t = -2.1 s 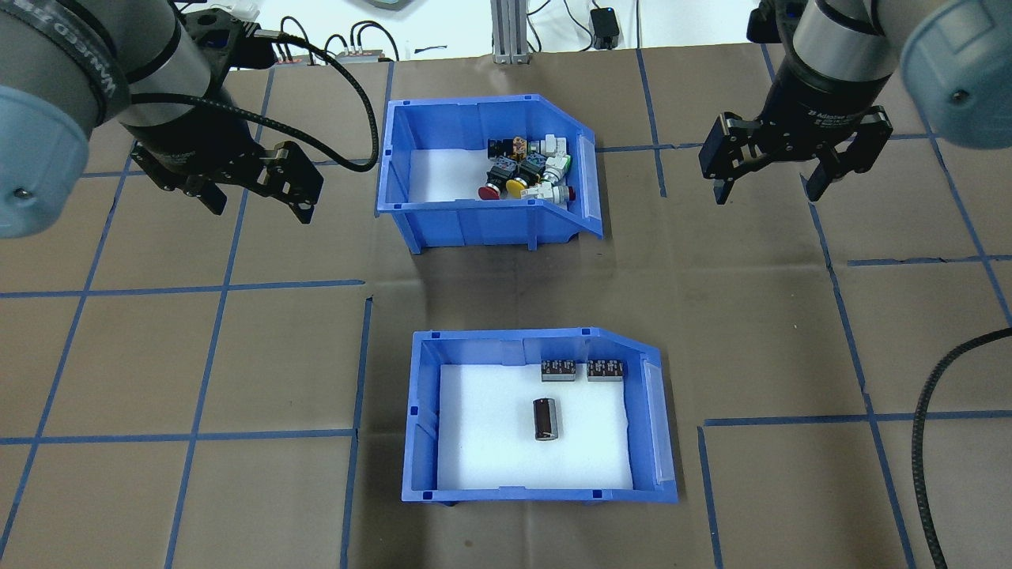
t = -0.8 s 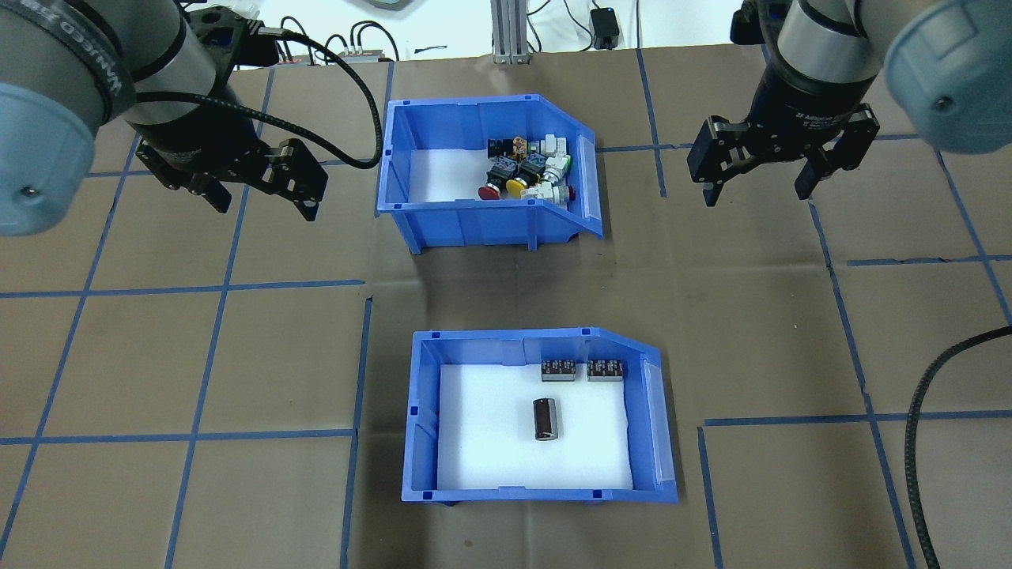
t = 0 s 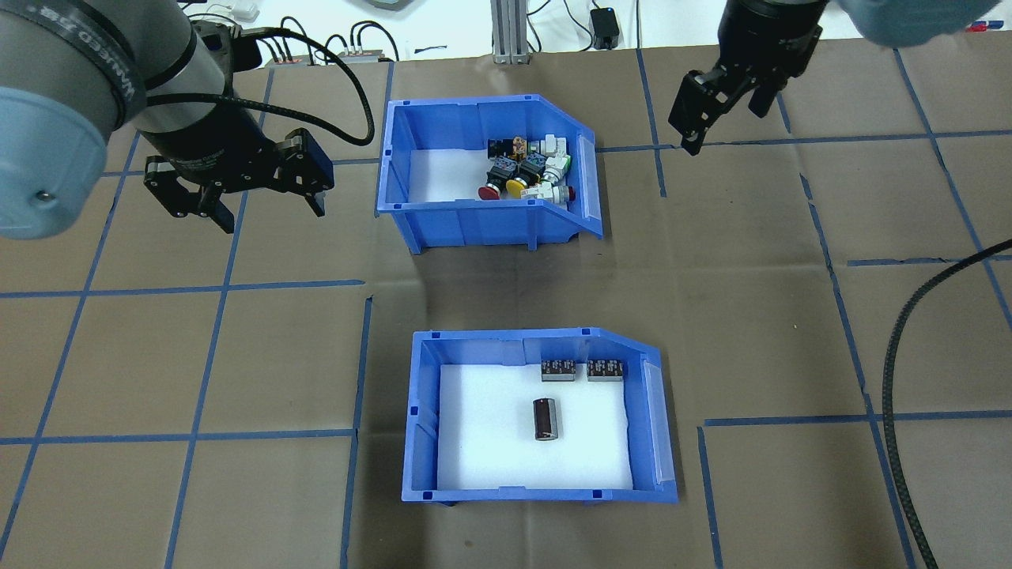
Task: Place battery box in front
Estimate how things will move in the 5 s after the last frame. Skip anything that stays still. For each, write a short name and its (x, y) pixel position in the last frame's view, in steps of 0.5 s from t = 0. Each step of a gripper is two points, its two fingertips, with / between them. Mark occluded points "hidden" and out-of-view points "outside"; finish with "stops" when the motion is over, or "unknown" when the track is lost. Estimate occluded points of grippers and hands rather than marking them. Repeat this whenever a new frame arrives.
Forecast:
blue bin with batteries: (538, 416) (538, 416) (538, 416) (538, 416) (538, 416) (538, 416) (538, 416) (538, 416) (529, 413) (490, 395) (438, 337)
blue bin with push buttons: (490, 172) (490, 172) (490, 172) (490, 172) (490, 172) (490, 172) (490, 172) (489, 170) (497, 154) (551, 101) (675, 93)
robot's left gripper: (239, 231)/(323, 211) (296, 294)/(370, 242) (352, 442)/(396, 361) (402, 523)/(417, 433) (465, 541)/(475, 455) (491, 539)/(493, 457) (494, 543)/(494, 463) (501, 511)/(501, 505) (501, 505)/(501, 505) (433, 462)/(433, 462) (367, 403)/(367, 403)
robot's right gripper: (676, 138)/(734, 100) (580, 126)/(617, 75) (497, 170)/(517, 116) (469, 205)/(475, 152) (448, 221)/(453, 170) (456, 244)/(460, 194) (463, 228)/(465, 204) (463, 210)/(463, 210) (470, 179)/(470, 179) (539, 133)/(539, 133) (662, 126)/(662, 126)

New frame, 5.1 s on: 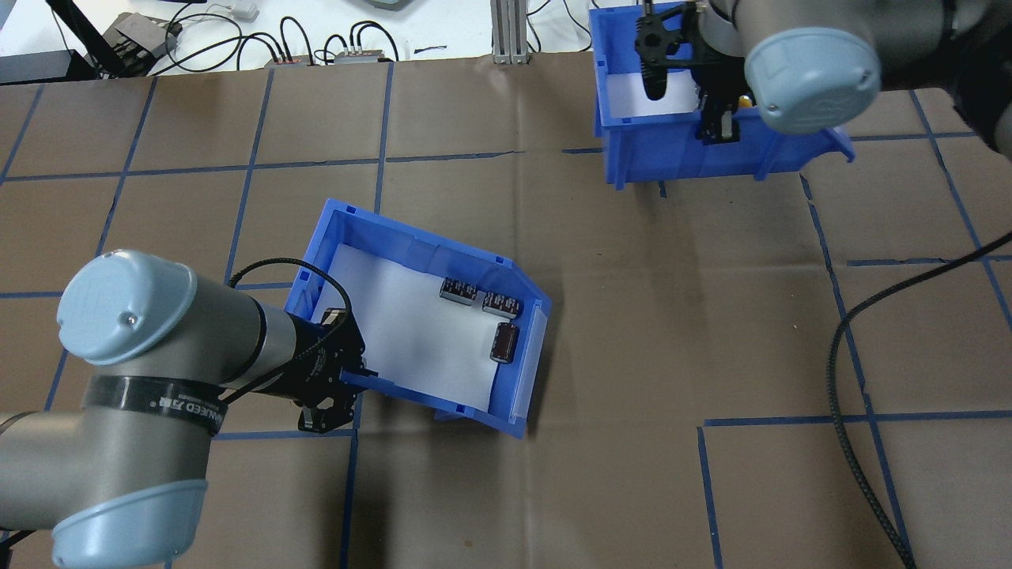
blue bin with batteries: (422, 318) (445, 245) (463, 183) (492, 148) (520, 134) (530, 141) (518, 165) stops
blue bin with push buttons: (716, 93) (786, 150) (808, 192) (818, 210) (824, 220) (824, 236) (824, 258) (806, 301) (773, 321) (733, 333) (683, 345)
robot's left gripper: (369, 386)/(369, 386) (396, 308)/(396, 308) (432, 219)/(432, 219) (485, 180)/(485, 180) (501, 182)/(501, 181) (516, 185)/(514, 172) (511, 199)/(504, 160) (483, 191)/(477, 148) (420, 206)/(435, 154) (305, 222)/(357, 174) (241, 203)/(314, 180)
robot's right gripper: (699, 135)/(699, 135) (792, 196)/(792, 196) (816, 250)/(816, 250) (820, 272)/(820, 272) (836, 276)/(836, 276) (837, 296)/(837, 296) (836, 319)/(836, 319) (817, 365)/(817, 365) (779, 401)/(779, 401) (734, 400)/(734, 400) (673, 417)/(673, 417)

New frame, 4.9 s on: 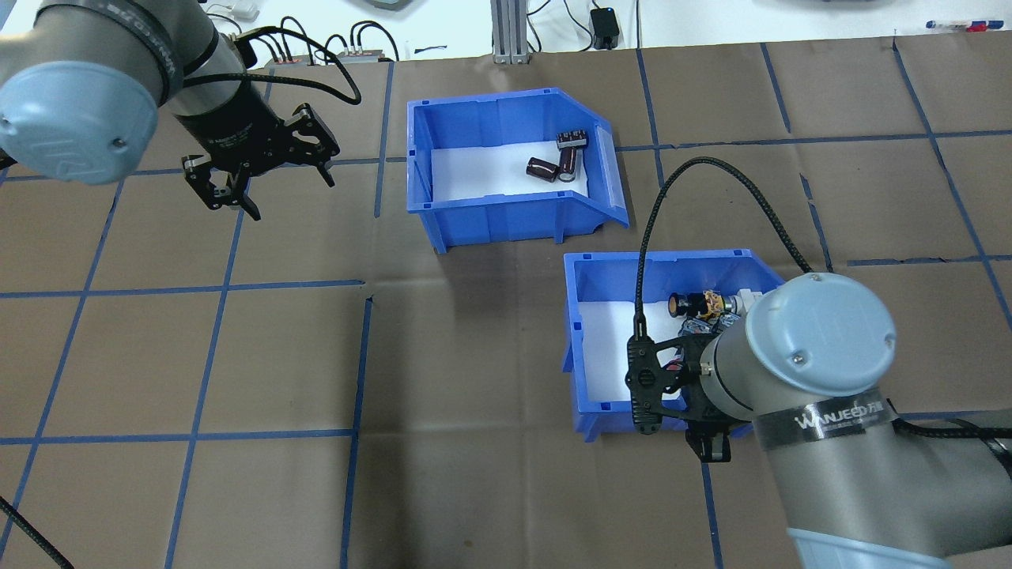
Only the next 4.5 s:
blue bin with push buttons: (689, 343) (664, 350) (611, 346) (588, 352) stops
robot's left gripper: (260, 213)/(328, 183) (211, 179)/(291, 172) (210, 168)/(292, 170) (257, 200)/(339, 206) (235, 248)/(316, 252) (219, 242)/(300, 247) stops
robot's right gripper: (684, 412)/(684, 412) (641, 421)/(641, 421) (589, 410)/(589, 410) (567, 429)/(567, 413) (570, 457)/(569, 384) (596, 432)/(599, 354) (680, 335)/(713, 264) (728, 215)/(809, 194) (720, 156)/(807, 162) (714, 162)/(801, 171)

